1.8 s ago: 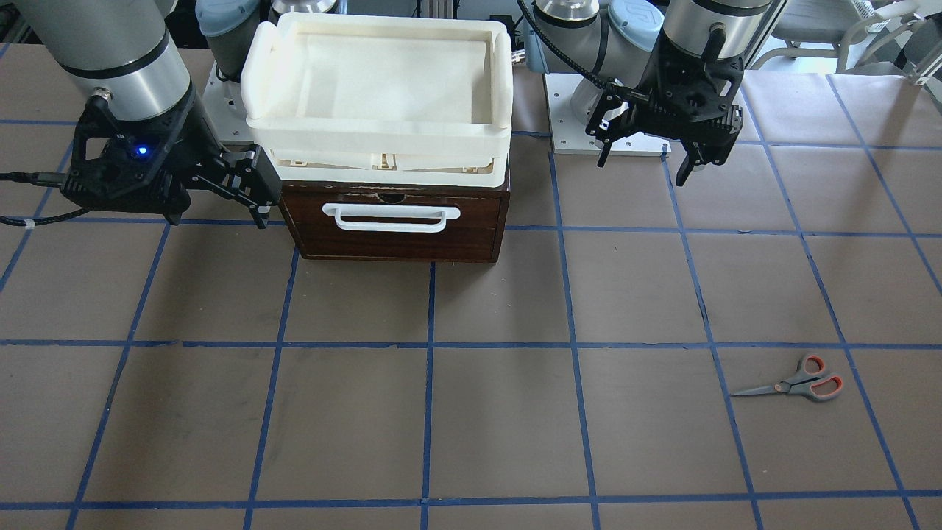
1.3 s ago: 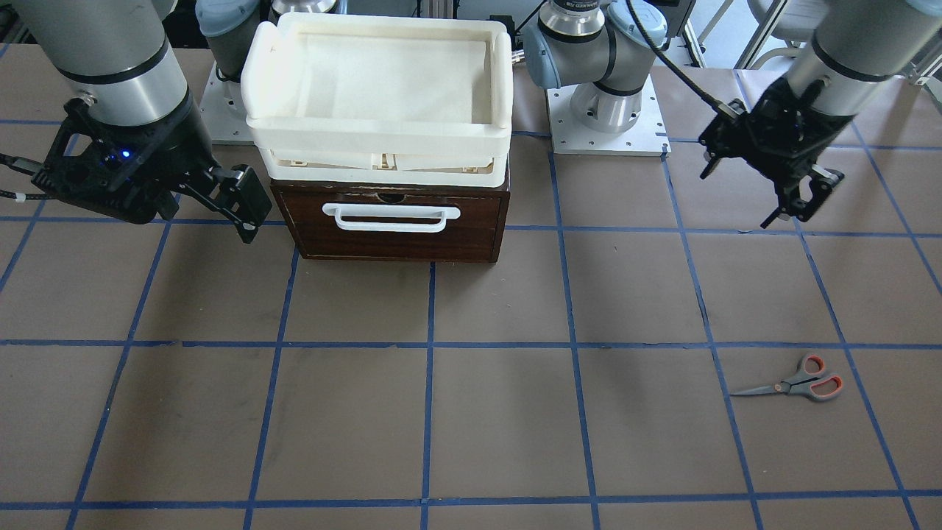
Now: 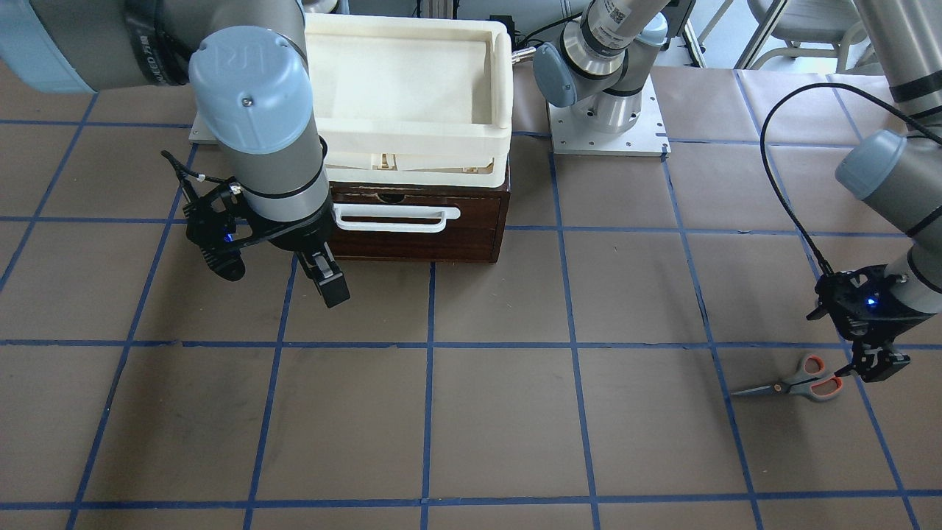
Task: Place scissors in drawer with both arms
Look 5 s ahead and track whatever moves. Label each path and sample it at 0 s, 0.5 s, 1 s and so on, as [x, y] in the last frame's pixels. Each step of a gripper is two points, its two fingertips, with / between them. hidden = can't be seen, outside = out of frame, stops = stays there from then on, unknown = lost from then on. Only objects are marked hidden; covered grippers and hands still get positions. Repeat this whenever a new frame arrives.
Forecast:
robot's left gripper: [837, 373]/[810, 321] [820, 387]/[797, 337] [815, 406]/[790, 357] [807, 411]/[783, 361] [802, 409]/[781, 363] [801, 407]/[780, 362] [796, 408]/[777, 368] [791, 404]/[779, 378] [789, 402]/[780, 382] stops
robot's right gripper: [329, 291]/[300, 236] [361, 297]/[339, 240] [372, 298]/[355, 241] [382, 301]/[369, 244] [392, 293]/[384, 236] [398, 276]/[391, 219] [394, 261]/[388, 205] [395, 264]/[389, 209] stops

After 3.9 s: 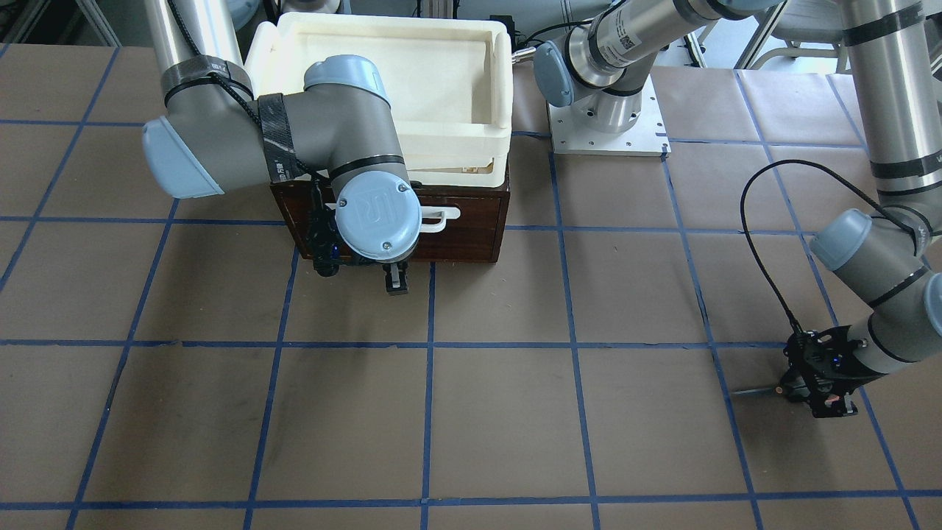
scissors with orange-grey handles: [796, 384] [797, 385] [798, 386] [794, 382] [768, 356] [742, 330] [719, 308] stops
wooden drawer with white handle: [395, 188] [395, 188] [395, 188] [394, 189] [394, 194] [393, 198] [393, 203] [392, 210] [392, 217] [393, 225] [393, 232]
robot's left gripper: [789, 402]/[780, 382] [790, 402]/[781, 383] [792, 404]/[783, 384] [792, 398]/[783, 378] [798, 355]/[790, 334] [756, 320]/[751, 298] [707, 320]/[704, 297] stops
robot's right gripper: [394, 265]/[389, 210] [394, 266]/[389, 211] [395, 268]/[390, 214] [395, 269]/[390, 215] [397, 277]/[391, 223] [401, 295]/[393, 241] [406, 308]/[394, 253] [406, 319]/[392, 264] [407, 330]/[393, 275] [409, 340]/[395, 284] [408, 351]/[395, 294]

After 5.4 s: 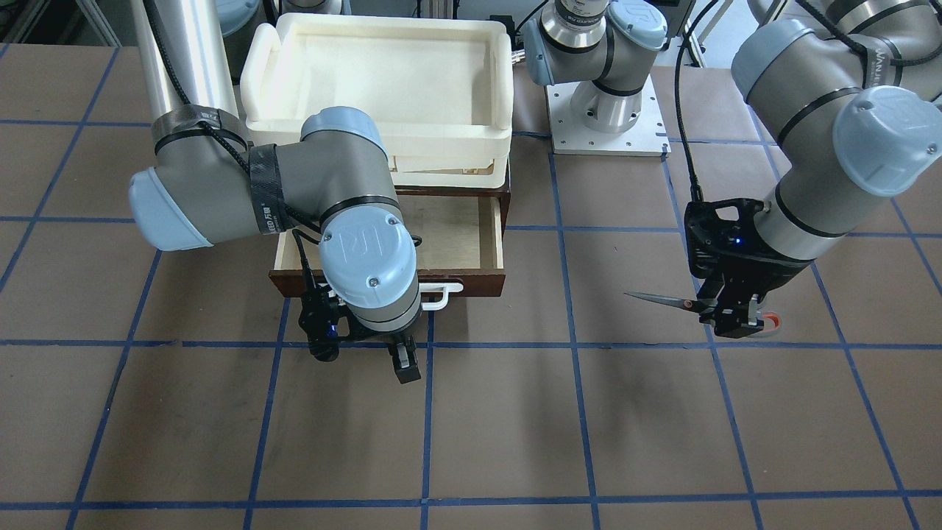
scissors with orange-grey handles: [712, 309] [712, 309] [712, 309] [712, 309] [712, 309] [712, 309] [706, 306] [664, 288] [621, 269] [574, 251] [481, 243]
wooden drawer with white handle: [390, 237] [387, 242] [384, 247] [383, 252] [382, 256] [382, 260] stops
robot's left gripper: [702, 323]/[699, 301] [702, 323]/[699, 301] [702, 323]/[699, 301] [702, 323]/[699, 301] [702, 323]/[699, 301] [702, 323]/[699, 301] [701, 322]/[698, 300] [688, 313]/[684, 290] [659, 297]/[655, 274] [562, 266]/[558, 244] [467, 255]/[467, 233]
robot's right gripper: [404, 355]/[391, 298] [396, 361]/[383, 303] [395, 367]/[382, 309] [394, 374]/[381, 315] [391, 381]/[377, 323] [391, 388]/[377, 328] [391, 390]/[377, 331] [386, 390]/[372, 330] [366, 363]/[340, 304] [302, 326]/[248, 278] [231, 271]/[154, 243]

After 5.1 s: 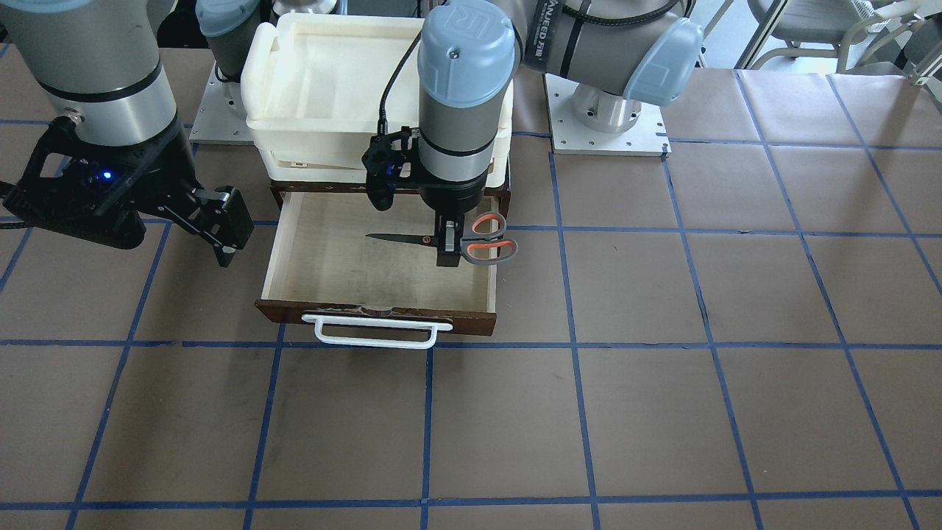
scissors with orange-grey handles: [453, 240] [442, 241] [431, 242] [420, 243] stops
robot's left gripper: [446, 255]/[446, 234] [406, 257]/[407, 237] [405, 257]/[407, 236] [410, 255]/[412, 235] [411, 255]/[413, 236] [409, 259]/[412, 233] [408, 258]/[411, 224] [452, 251]/[447, 218] [559, 213]/[521, 182] [671, 184]/[597, 169] [692, 162]/[617, 156]
robot's right gripper: [226, 260]/[144, 237] [236, 248]/[152, 232] [270, 226]/[187, 224] [269, 225]/[186, 224] [266, 225]/[183, 224] [257, 226]/[173, 223] [257, 226]/[173, 223] [258, 226]/[174, 223] stops

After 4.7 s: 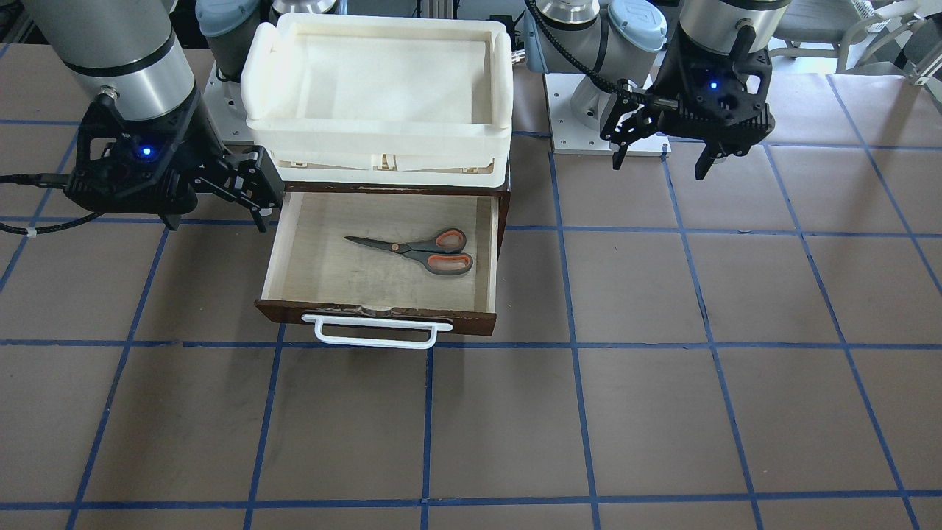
robot's left gripper: [691, 177]/[616, 167] [689, 156]/[615, 152] [687, 155]/[615, 153] [688, 160]/[616, 158] stops

